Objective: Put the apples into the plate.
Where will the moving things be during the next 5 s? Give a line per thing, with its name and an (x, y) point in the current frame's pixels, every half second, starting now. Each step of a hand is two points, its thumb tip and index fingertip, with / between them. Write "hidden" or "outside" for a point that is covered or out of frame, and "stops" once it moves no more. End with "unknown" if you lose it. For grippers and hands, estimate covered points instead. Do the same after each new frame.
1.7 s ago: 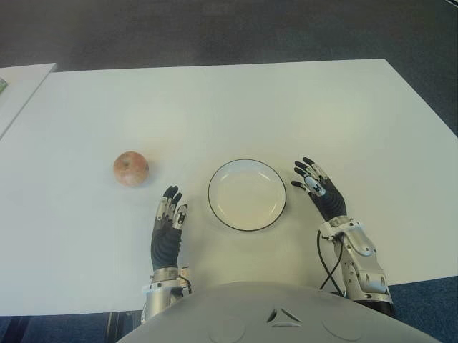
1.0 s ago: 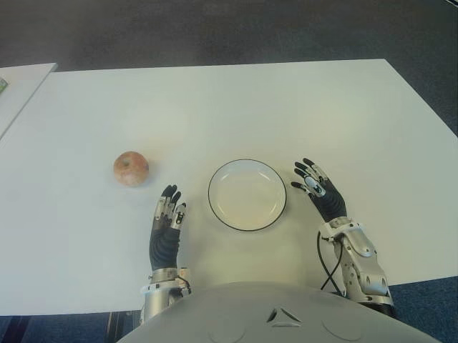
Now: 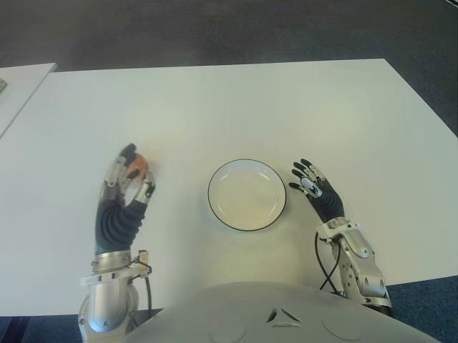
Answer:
left robot hand: (152, 184)/(133, 144) (147, 186)/(130, 147) (142, 188)/(127, 149) (138, 189)/(125, 151) (138, 187)/(125, 151) (138, 185)/(125, 150) (139, 184)/(126, 150) (139, 182)/(126, 148) (143, 181)/(130, 147) (154, 169)/(137, 138) (164, 157)/(144, 131)

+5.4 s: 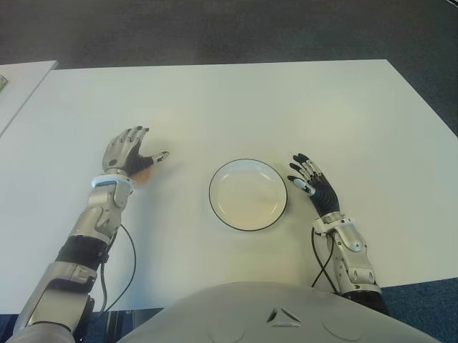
left robot hand: (169, 153)/(148, 129) (172, 154)/(152, 131) (172, 154)/(152, 131) (173, 161)/(157, 136) (172, 167)/(158, 142) (170, 167)/(158, 142) (170, 166)/(158, 139) (170, 164)/(158, 137) (169, 167)/(157, 139) (167, 171)/(154, 144) (164, 176)/(152, 149)

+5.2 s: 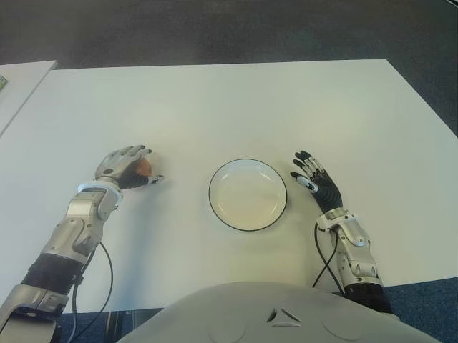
red apple: (134, 171) (134, 171) (133, 171) (132, 169) (126, 167) (121, 165) (119, 165) stops
left robot hand: (163, 178)/(151, 151) (164, 179)/(152, 152) (162, 178)/(149, 150) (160, 174)/(147, 148) (156, 173)/(140, 146) (152, 171)/(134, 144) (151, 168)/(129, 145) (149, 167)/(126, 146) (148, 168)/(126, 148) stops
right robot hand: (291, 173)/(296, 154) (290, 174)/(295, 154) (290, 174)/(295, 154) (291, 174)/(295, 154) (295, 174)/(300, 154) (299, 175)/(305, 155) (312, 175)/(306, 157) (314, 174)/(307, 157) stops

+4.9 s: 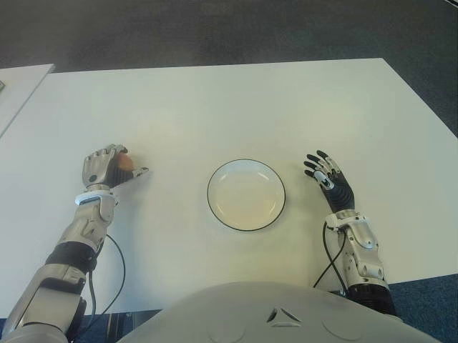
red apple: (117, 166) (117, 167) (121, 165) (128, 151) (140, 136) (169, 139) (210, 152) (230, 159) (238, 165) (243, 171) (247, 179)
left robot hand: (148, 169)/(127, 152) (149, 171)/(128, 153) (152, 171)/(134, 153) (160, 162)/(144, 139) (172, 152)/(159, 124) (198, 156)/(188, 128) (234, 174)/(230, 145) (252, 183)/(250, 153) (259, 189)/(258, 159) (263, 195)/(263, 164) (266, 203)/(267, 172)
right robot hand: (315, 172)/(307, 156) (315, 172)/(307, 156) (315, 171)/(308, 155) (314, 170)/(307, 154) (312, 168)/(305, 152) (309, 166)/(304, 150) (307, 166)/(303, 149) (306, 167)/(302, 150) (304, 168)/(300, 151) (302, 169)/(298, 153) (300, 170)/(296, 154)

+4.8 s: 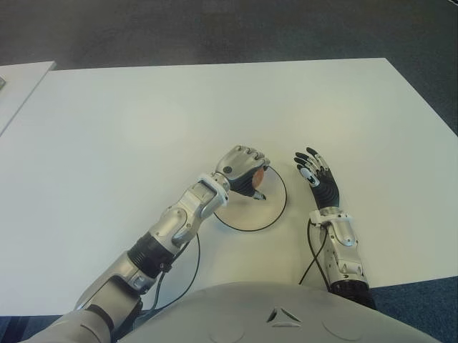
red apple: (245, 174) (248, 185) (248, 188) (247, 190) (246, 192) stops
left robot hand: (266, 199)/(266, 168) (267, 209)/(269, 179) (266, 212)/(268, 181) (268, 213)/(271, 177) (271, 212)/(273, 172) (275, 210)/(274, 167) (277, 206)/(274, 162) (278, 202)/(274, 156) (279, 197)/(273, 151) (255, 192)/(248, 153) (216, 186)/(205, 159)

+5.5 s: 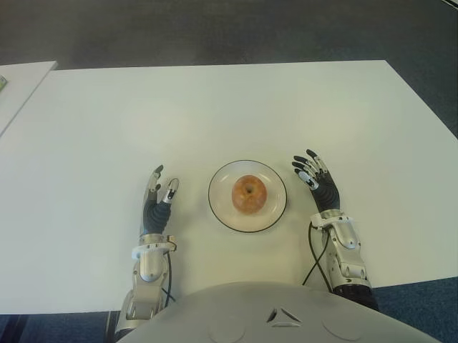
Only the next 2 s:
left robot hand: (177, 180)/(162, 166) (173, 184)/(162, 169) (162, 182)/(155, 164) (168, 191)/(159, 172) (173, 200)/(162, 179)
right robot hand: (299, 173)/(294, 157) (299, 174)/(293, 159) (303, 182)/(291, 164) (301, 186)/(296, 168) (299, 191)/(300, 173)

